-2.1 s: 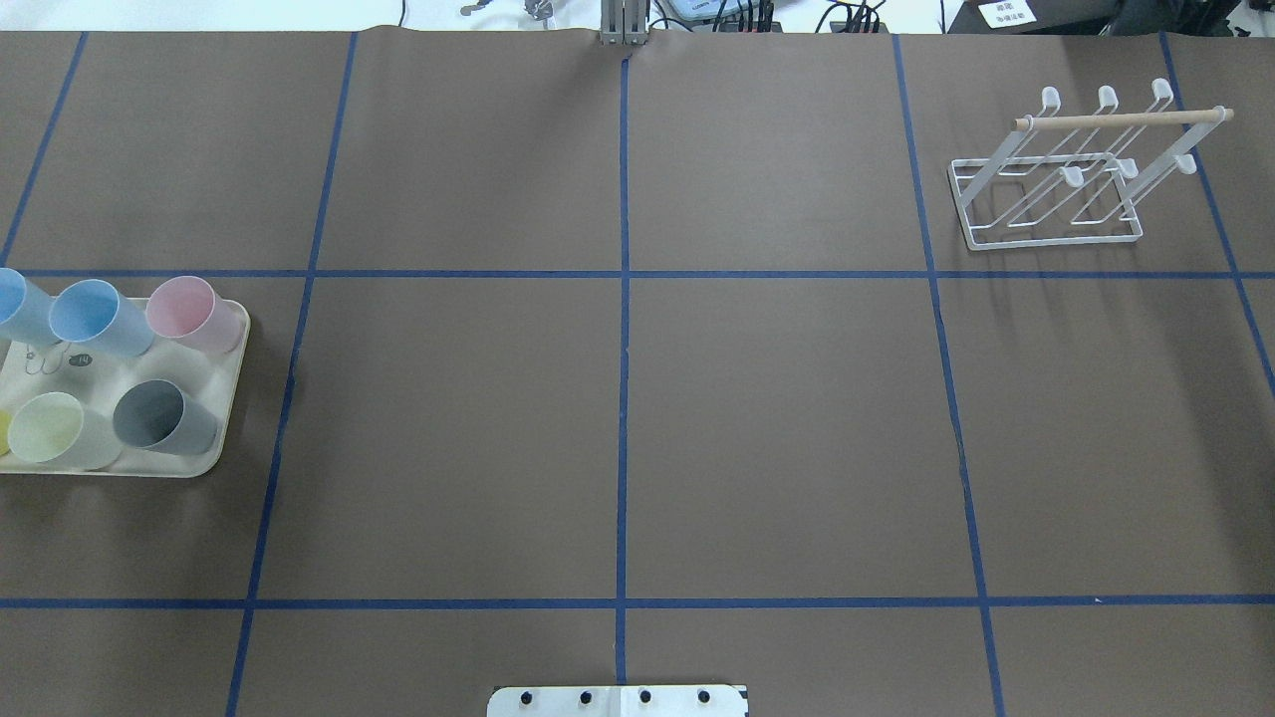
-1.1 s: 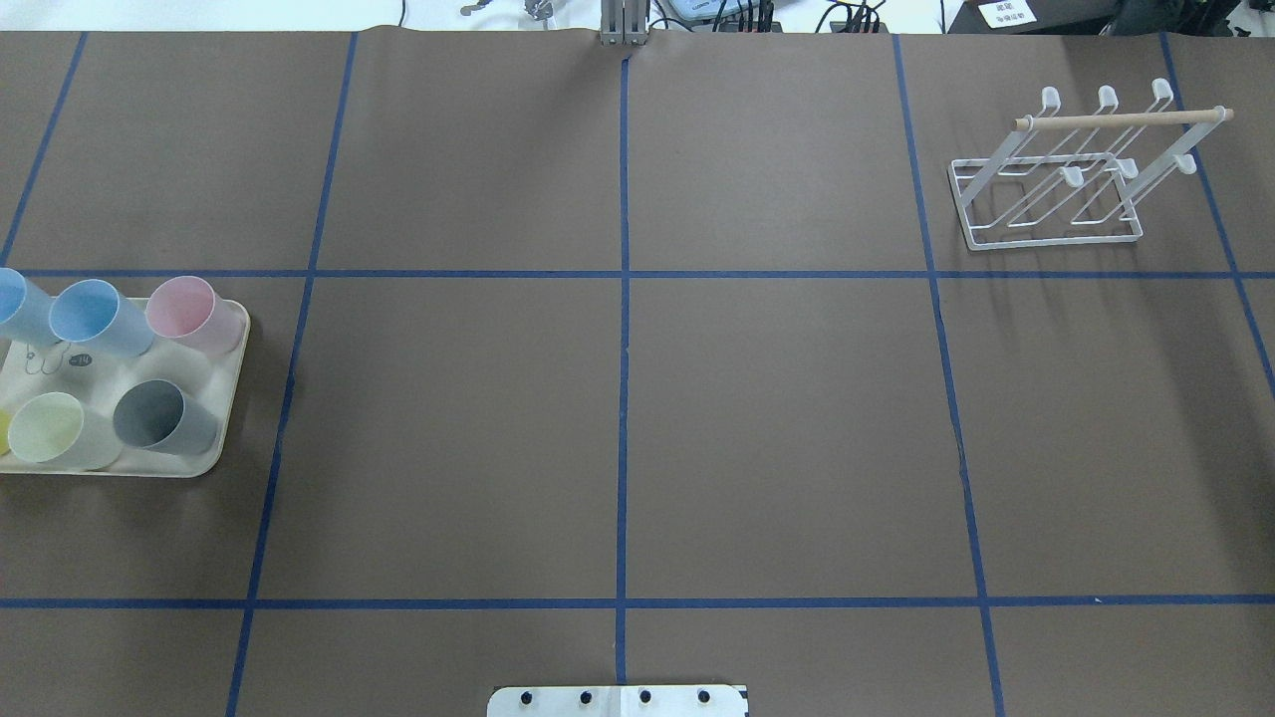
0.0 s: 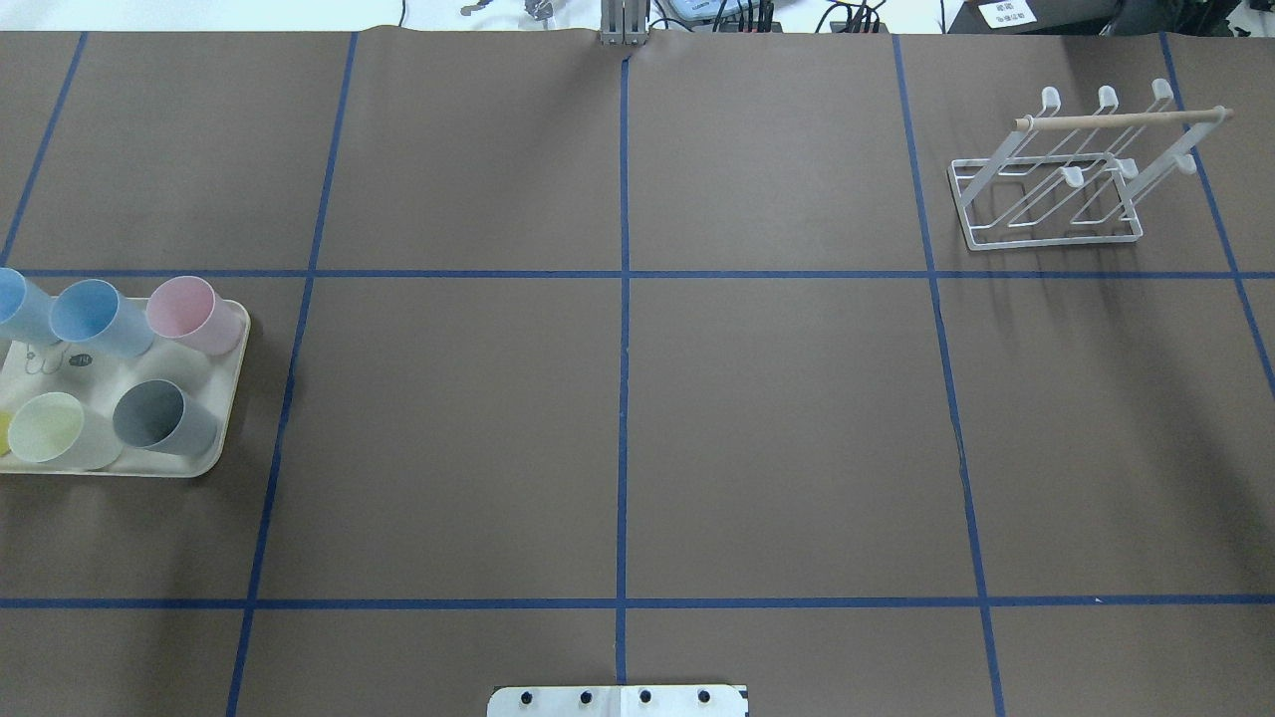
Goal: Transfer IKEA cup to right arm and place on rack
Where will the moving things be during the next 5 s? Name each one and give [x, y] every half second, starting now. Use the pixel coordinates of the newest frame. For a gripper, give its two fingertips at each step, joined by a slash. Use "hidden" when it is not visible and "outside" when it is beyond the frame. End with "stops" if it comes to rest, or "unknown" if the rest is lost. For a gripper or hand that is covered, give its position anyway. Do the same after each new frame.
yellow cup: [2, 432] [2, 432] [2, 432] [2, 432] [2, 432] [3, 435] [4, 441] hidden hidden hidden [18, 161]
robot's right gripper: outside [1235, 161]/outside [1162, 151]/[1235, 169] [1100, 146]/[1174, 167] [1043, 149]/[1119, 166] [1010, 155]/[1085, 169] [989, 150]/[1064, 162] [967, 143]/[1043, 153] [948, 147]/[1025, 155] [891, 149]/[971, 157] [792, 145]/[867, 162]

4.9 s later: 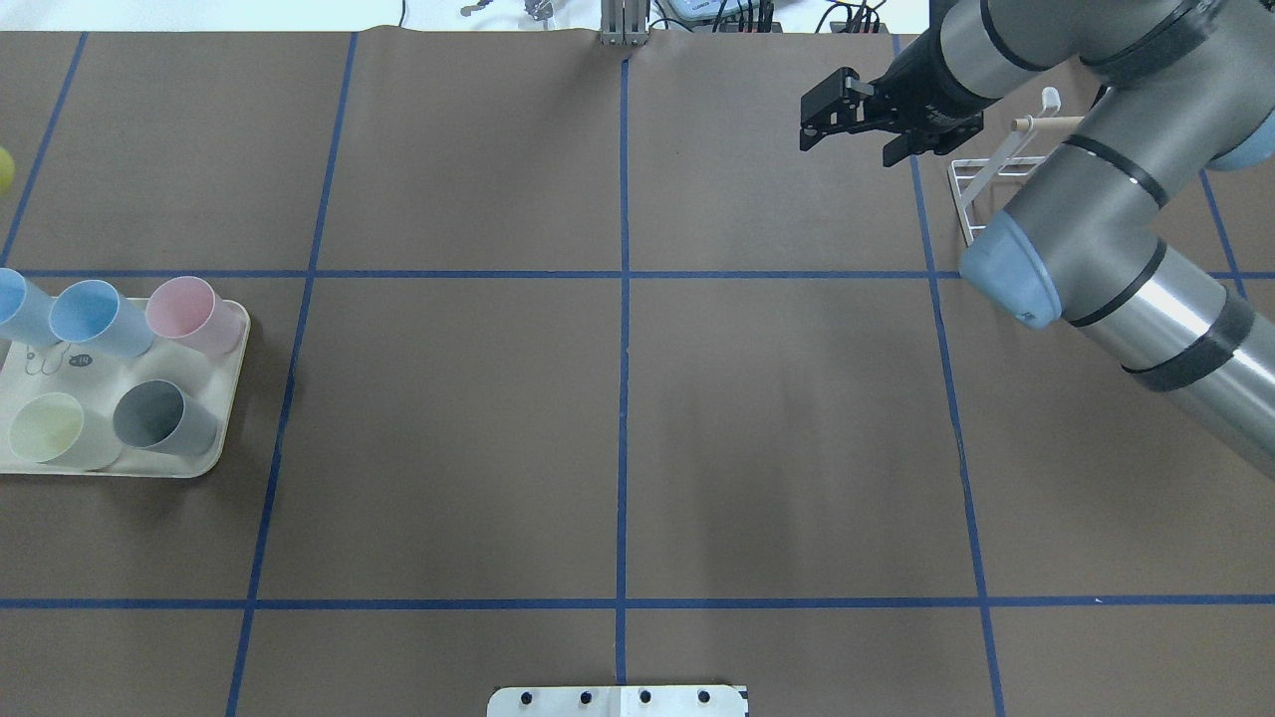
yellow cup: [2, 169] [103, 120] [210, 102] [318, 90] [423, 79] [492, 102] [528, 115] [567, 135] [585, 139] [602, 143] [605, 139]
robot's left gripper: outside [52, 144]/[54, 142] [231, 135]/[231, 132] [368, 122]/[368, 119] [419, 131]/[419, 128] [490, 154]/[490, 151] [524, 165]/[523, 162] [563, 185]/[562, 183] [584, 189]/[583, 187] [600, 197]/[599, 195] [604, 194]/[603, 191]
robot's right gripper: [809, 146]/[885, 160] [736, 131]/[800, 168] [697, 99]/[748, 157] [666, 81]/[705, 156] [641, 60]/[673, 149] [610, 53]/[642, 148] [604, 64]/[637, 158] [603, 69]/[636, 161] stops

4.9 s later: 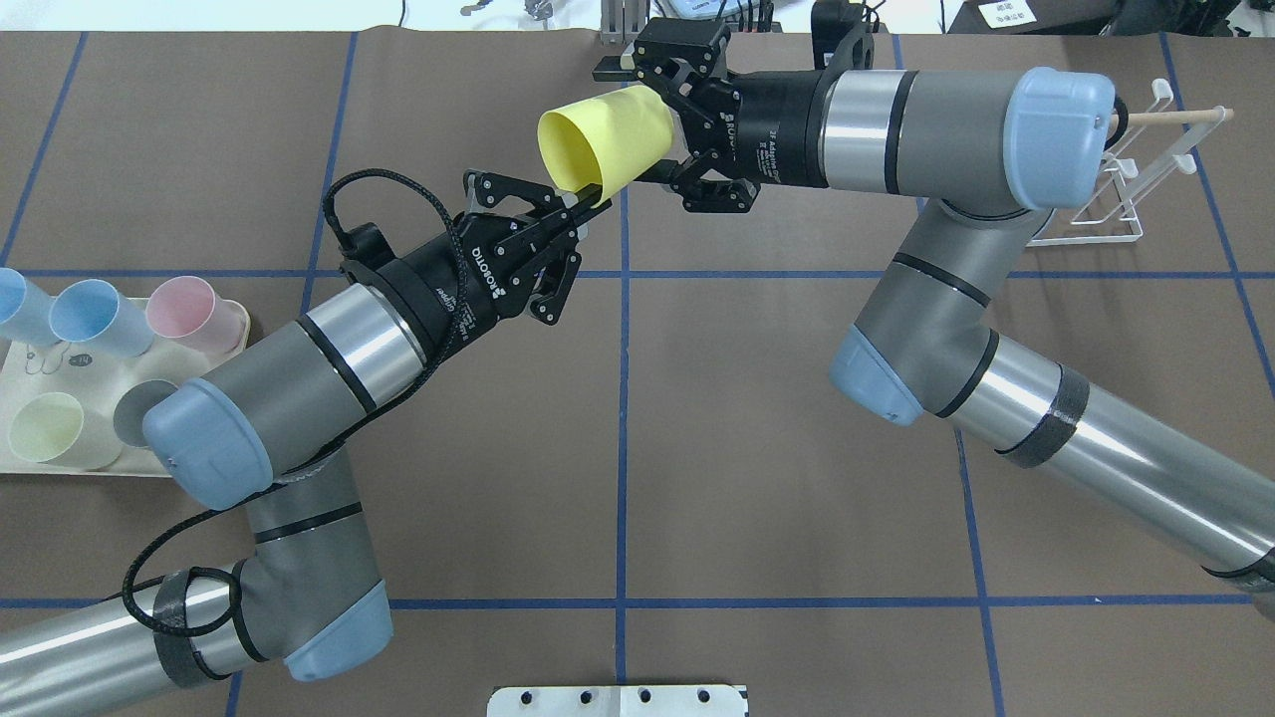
yellow cup: [606, 139] [606, 137] [618, 138] [618, 140] [622, 137] [634, 124] [652, 109] [722, 80] [869, 57] [1045, 69] [1166, 95]
robot's left gripper: [604, 194]/[603, 191] [604, 191]/[603, 189] [616, 189]/[616, 187] [616, 187]/[615, 185] [615, 223]/[597, 164] [608, 244]/[578, 149] [597, 247]/[567, 153] [546, 263]/[513, 167] [492, 273]/[465, 181] [418, 273]/[409, 195] [311, 251]/[327, 179]
robot's right gripper: [599, 75]/[633, 166] [600, 75]/[633, 167] [600, 76]/[633, 167] [599, 89]/[624, 157] [603, 86]/[628, 153] [611, 72]/[635, 140] [647, 50]/[669, 116] [702, 28]/[721, 92] outside/[873, 57] [1050, 15]/[1072, 57] [1194, 73]/[1227, 92]

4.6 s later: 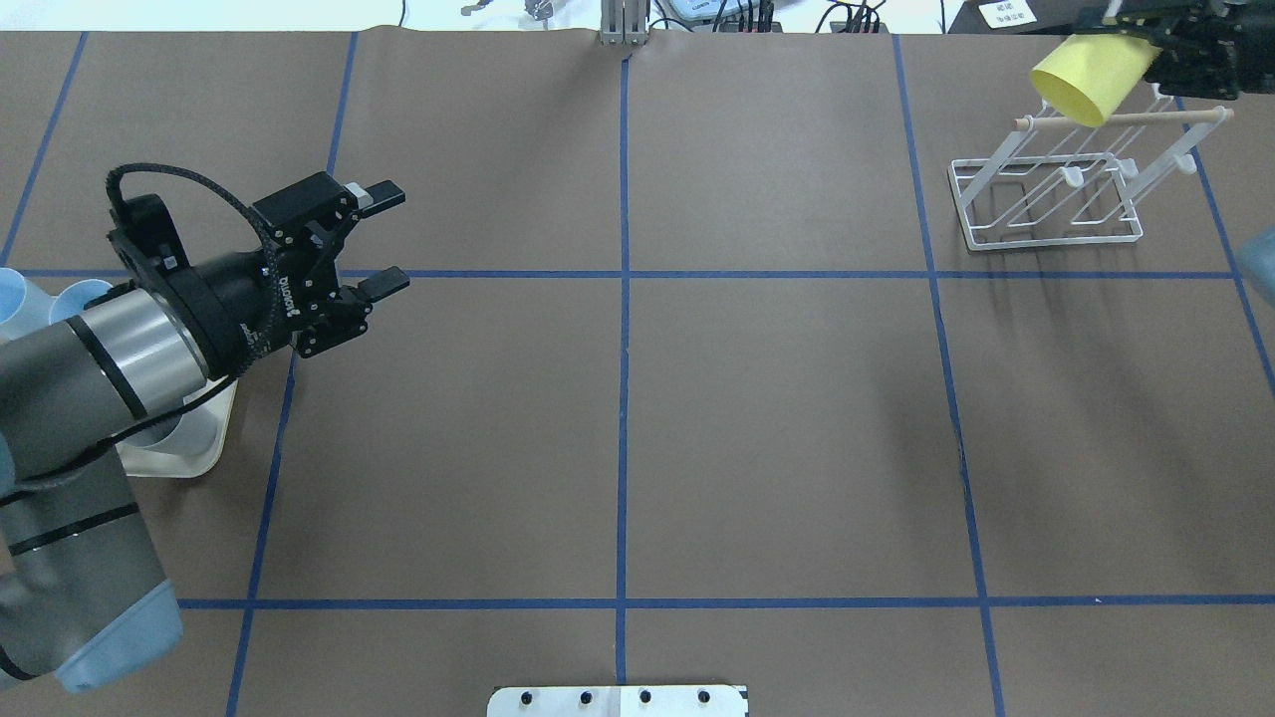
yellow cup: [1094, 74] [1194, 103] [1261, 128] [1254, 141] [1246, 143] [1238, 136] [1231, 135] [1225, 136] [1219, 141] [1205, 154] [1187, 169]
robot's left gripper: [392, 265]/[391, 189] [275, 251]/[295, 182] [174, 255]/[213, 199] [156, 262]/[198, 211] stops
robot's right gripper: [1095, 31]/[1119, 66] [1223, 81]/[1261, 95] outside [1249, 106]/outside [1229, 116]/outside [1210, 113]/[1273, 101] [1198, 120]/[1259, 108] [1187, 123]/[1248, 110] [1184, 123]/[1244, 111] [1187, 126]/[1247, 114] [1183, 128]/[1260, 114]

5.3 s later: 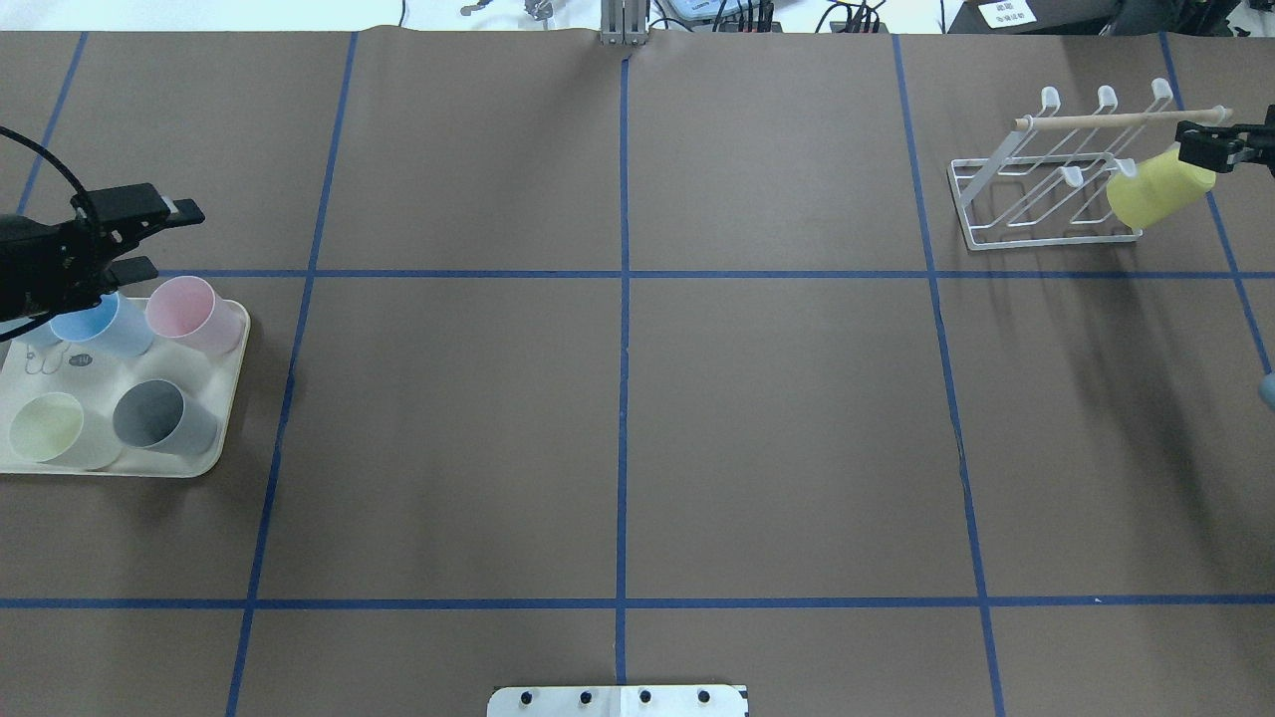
robot's left gripper: [156, 263]/[199, 213] [149, 265]/[195, 217] [52, 253]/[113, 212] outside/[33, 288] outside outside outside outside outside outside outside/[2, 298]
robot's right gripper: [1182, 130]/[1264, 115] [1165, 124]/[1243, 114] [1132, 125]/[1198, 130] [1072, 115]/[1128, 142] [992, 131]/[1043, 166] [929, 151]/[980, 186] [871, 159]/[923, 197] [831, 168]/[883, 205] stops

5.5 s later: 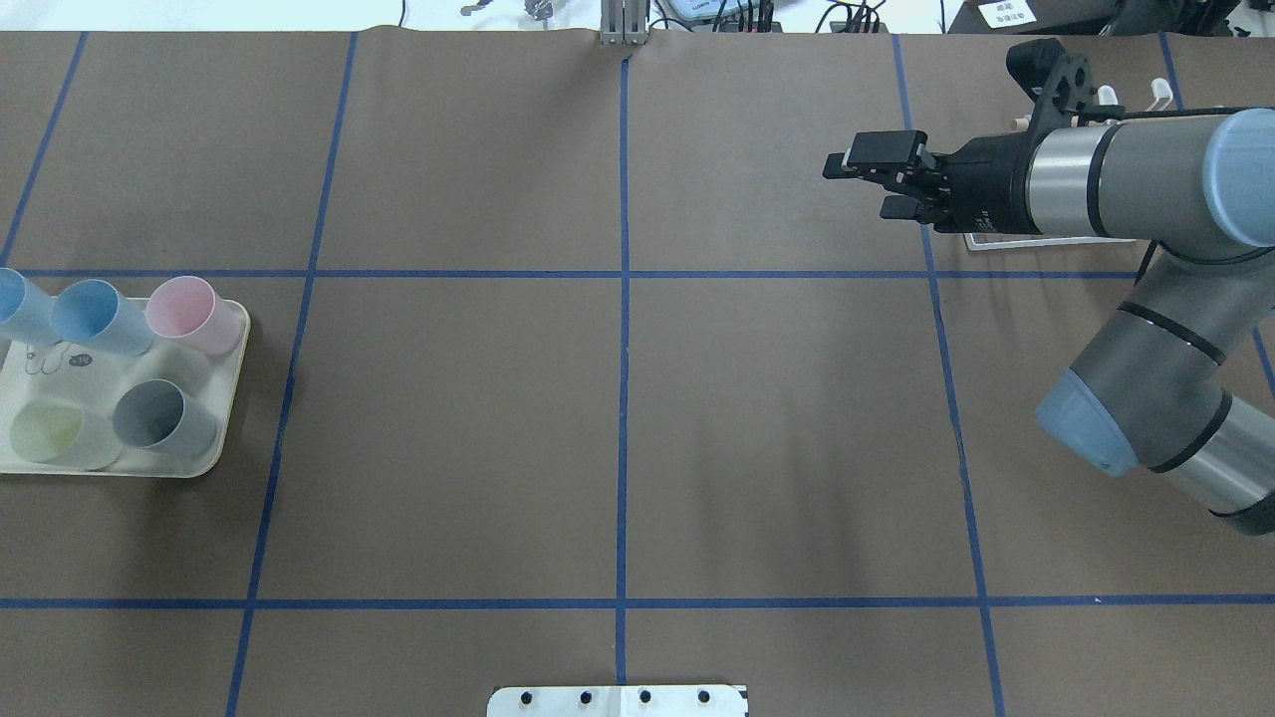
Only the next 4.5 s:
light blue cup: [18, 309] [12, 297] [4, 280] [2, 239] [2, 167] [4, 66] [157, 117] [256, 161] [341, 196] [442, 189]
robot's left gripper: outside outside outside outside outside outside [135, 112]/[137, 112] [227, 190]/[229, 189] [336, 233]/[337, 231] [420, 227]/[420, 225]
robot's right gripper: [828, 170]/[880, 207] [827, 169]/[879, 206] [829, 172]/[882, 209] [828, 176]/[880, 214] [826, 178]/[877, 218] [824, 181]/[876, 221] [820, 181]/[871, 222] [820, 181]/[870, 224] [813, 175]/[857, 227] [800, 158]/[829, 225]

